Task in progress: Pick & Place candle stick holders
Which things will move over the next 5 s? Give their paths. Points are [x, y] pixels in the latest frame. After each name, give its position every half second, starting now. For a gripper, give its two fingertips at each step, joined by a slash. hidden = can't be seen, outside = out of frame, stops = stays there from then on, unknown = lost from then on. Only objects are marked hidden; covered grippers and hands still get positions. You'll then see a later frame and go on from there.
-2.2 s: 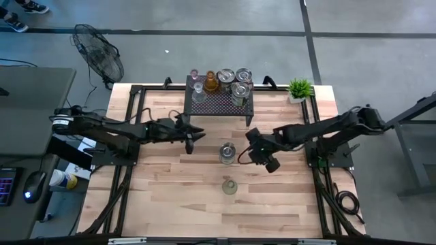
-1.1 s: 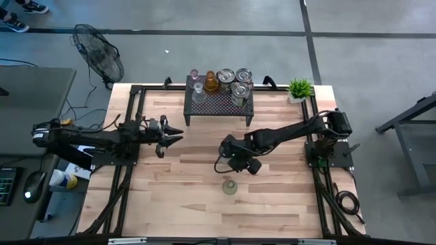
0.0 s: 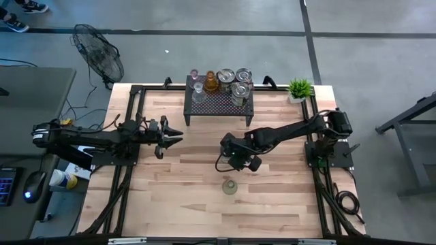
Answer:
silver tin can: [228, 153] [228, 153] [228, 153] [227, 150] [224, 137] [220, 116] [217, 99] [216, 98] [216, 97] stops
robot's right gripper: [237, 157]/[236, 156] [237, 157]/[237, 157] [237, 156]/[237, 156] [236, 152]/[236, 152] [232, 141]/[232, 141] [227, 117]/[227, 117] [224, 100]/[224, 100] stops

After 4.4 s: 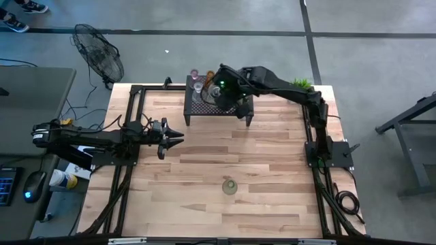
robot's right gripper: [223, 99]/[223, 99] [225, 100]/[225, 100] [226, 100]/[226, 100] [226, 98]/[226, 98] [227, 95]/[227, 95] [229, 95]/[229, 95] [228, 96]/[228, 96] [230, 96]/[230, 96] [227, 96]/[224, 89] [229, 95]/[227, 88] [236, 109]/[234, 101]

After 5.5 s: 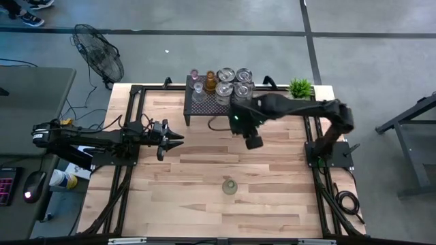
robot's right gripper: [242, 134]/[240, 128] [250, 156]/[249, 150] [252, 167]/[250, 161] [256, 176]/[253, 165] [250, 181]/[247, 170] [238, 190]/[235, 179] [230, 192]/[227, 181] [229, 192]/[226, 181] [227, 189]/[226, 182] [227, 188]/[226, 182] [225, 185]/[225, 179]

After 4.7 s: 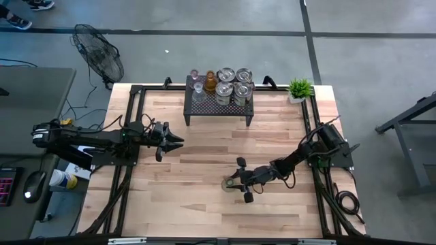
green glass candlestick holder: [229, 184] [225, 180] [218, 173] [215, 168] [215, 168] [215, 166] [213, 167] [210, 166] stops
robot's left gripper: [184, 141]/[183, 146] [187, 143]/[186, 148] [196, 149]/[194, 155] [206, 160]/[203, 165] [213, 163]/[210, 167] [214, 168]/[210, 171] [213, 168]/[209, 172] [210, 169]/[206, 173] stops
robot's right gripper: [227, 187]/[226, 182] [223, 182]/[222, 177] [215, 177]/[214, 171] [212, 172]/[211, 167] [212, 172]/[211, 167] [212, 169]/[211, 164] [210, 171]/[209, 166] [208, 172]/[207, 167] [208, 174]/[206, 169] stops

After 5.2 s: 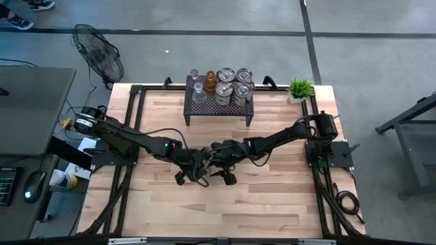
green glass candlestick holder: [206, 165] [207, 163] [207, 161] [208, 150] [209, 135] [211, 117] [213, 107] [212, 105] [211, 103] [210, 102] hidden
robot's left gripper: [206, 171]/[206, 172] [207, 169]/[207, 170] [206, 162]/[206, 163] [210, 153]/[209, 154] [210, 126]/[210, 127] [207, 104]/[207, 105] [209, 102]/[210, 102] [210, 100]/[210, 101] stops
robot's right gripper: [210, 177]/[207, 169] [219, 176]/[216, 167] [230, 166]/[229, 156] [239, 165]/[239, 155] [242, 166]/[241, 157] stops

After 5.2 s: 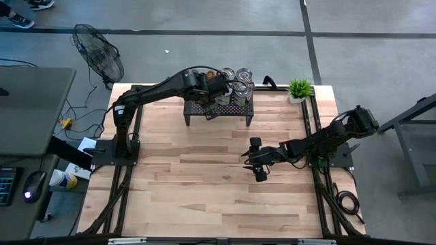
robot's left gripper: [209, 97]/[209, 98] [209, 97]/[210, 98] [209, 98]/[210, 100] [209, 95]/[211, 101] [211, 89]/[215, 98] [215, 85]/[218, 94] [210, 95]/[213, 104] [201, 115]/[204, 123] [185, 124]/[188, 132] [179, 127]/[181, 134] [177, 130]/[179, 137]
robot's right gripper: [243, 167]/[241, 157] [242, 168]/[241, 158] [242, 168]/[241, 157] [243, 168]/[241, 158] [243, 168]/[241, 158] [246, 166]/[244, 156] [258, 152]/[258, 142] [264, 152]/[264, 142] stops

